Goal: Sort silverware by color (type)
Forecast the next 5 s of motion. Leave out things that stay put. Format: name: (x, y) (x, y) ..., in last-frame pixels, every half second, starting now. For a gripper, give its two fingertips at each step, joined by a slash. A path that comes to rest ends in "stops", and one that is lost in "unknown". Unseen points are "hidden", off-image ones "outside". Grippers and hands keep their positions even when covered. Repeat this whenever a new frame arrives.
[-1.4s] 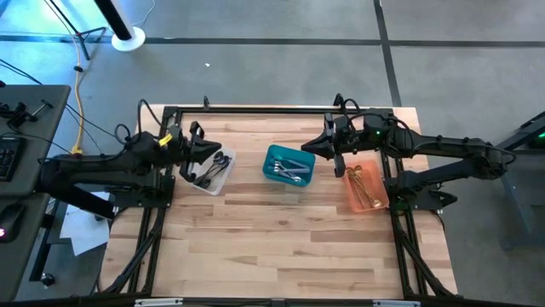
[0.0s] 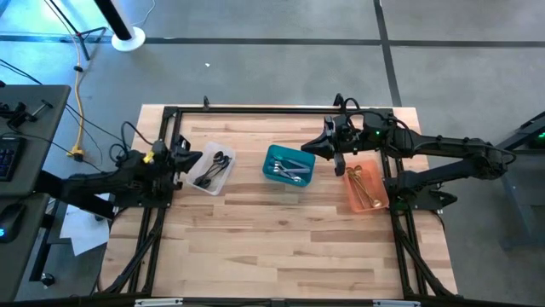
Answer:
robot's left gripper: (203, 154)/(203, 154) (209, 167)/(209, 167) (216, 178)/(216, 178) stops
robot's right gripper: (302, 148)/(302, 148) (302, 147)/(302, 147) (302, 147)/(302, 147) (304, 150)/(304, 150) (336, 157)/(336, 157) (344, 168)/(344, 168) (346, 169)/(346, 169) (352, 170)/(352, 170) (352, 170)/(352, 170) (346, 176)/(346, 176) (341, 177)/(341, 177)

